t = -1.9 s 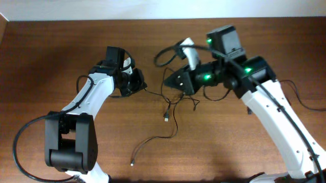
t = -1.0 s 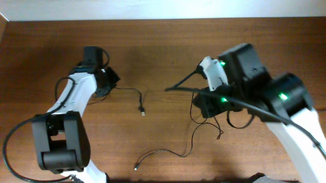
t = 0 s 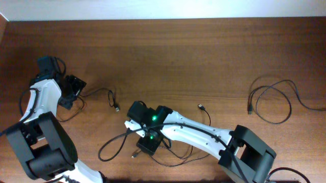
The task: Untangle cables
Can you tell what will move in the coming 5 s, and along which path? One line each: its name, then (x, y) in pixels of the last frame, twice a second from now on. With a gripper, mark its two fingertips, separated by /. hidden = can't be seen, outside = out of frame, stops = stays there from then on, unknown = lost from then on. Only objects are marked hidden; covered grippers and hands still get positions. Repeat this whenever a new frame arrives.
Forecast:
short thin black cable: (90, 102) (90, 102) (90, 102) (90, 102) (90, 102) (90, 102) (90, 102) (90, 102) (90, 102) (94, 102) (101, 102)
long thin black cable: (183, 145) (186, 143) (187, 142) (187, 142) (185, 132) (195, 81) (246, 79) (230, 79) (231, 76) stops
robot's left gripper: (73, 101)/(82, 88) (71, 105)/(84, 86) (71, 105)/(84, 86) (71, 106)/(84, 86) (71, 106)/(84, 86) (71, 106)/(84, 86) (71, 106)/(84, 86) (71, 106)/(84, 86) (86, 97)/(100, 81) (94, 99)/(115, 95) (110, 102)/(110, 102)
robot's right gripper: (144, 150)/(151, 139) (149, 150)/(153, 140) (152, 142)/(152, 142) (153, 154)/(159, 137) (149, 144)/(149, 144) (194, 42)/(194, 42) (232, 60)/(240, 58) (197, 84)/(215, 83) (183, 94)/(205, 97) (188, 110)/(207, 113) (194, 111)/(202, 112)

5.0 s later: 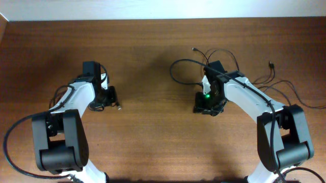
short thin black cable: (101, 102) (133, 85) (135, 85) (139, 88) (143, 90) (140, 94) (140, 98) (141, 101) (142, 100) (145, 100) (150, 99)
robot's left gripper: (110, 102)/(110, 102) (153, 83)/(153, 83) (152, 84)/(152, 84) (158, 85)/(158, 85) (155, 94)/(155, 94) (131, 89)/(149, 89) (132, 98)/(139, 98) (146, 82)/(152, 80) (121, 87)/(124, 86) (135, 96)/(138, 96) (142, 99)/(143, 99)
robot's right gripper: (194, 111)/(202, 112) (170, 105)/(174, 106) (159, 104)/(160, 104) (158, 91)/(158, 91) (176, 83)/(176, 83) (186, 98)/(192, 100) (185, 111)/(195, 114) (167, 105)/(176, 109) (150, 108)/(161, 109) (148, 105)/(157, 109) (152, 99)/(157, 102)

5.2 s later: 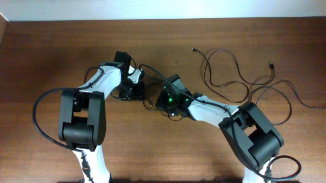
short thin black cable: (152, 100) (180, 90) (209, 81) (232, 74) stops
robot's left gripper: (143, 100)/(144, 100) (112, 83)/(131, 78) (112, 83)/(131, 78) (112, 83)/(131, 78) (112, 83)/(131, 78) (112, 83)/(131, 78) (104, 72)/(127, 71) (117, 72)/(139, 79) (113, 115)/(135, 118) (105, 116)/(129, 119) (96, 110)/(123, 113)
robot's right gripper: (158, 104)/(158, 104) (165, 98)/(165, 98) (232, 65)/(239, 68) (226, 69)/(248, 76) stops

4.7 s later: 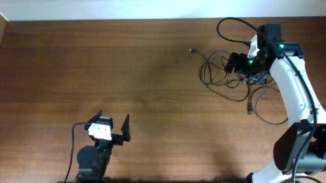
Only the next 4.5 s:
robot's left gripper: (101, 112)/(127, 115) (95, 110)/(122, 113) stops
robot's right gripper: (226, 69)/(248, 77) (226, 69)/(248, 77) (226, 69)/(248, 77) (264, 73)/(297, 77) (277, 142)/(313, 139) (262, 146)/(294, 145) (263, 112)/(305, 110) (241, 107)/(270, 106) (239, 110)/(267, 109) (239, 110)/(267, 109)

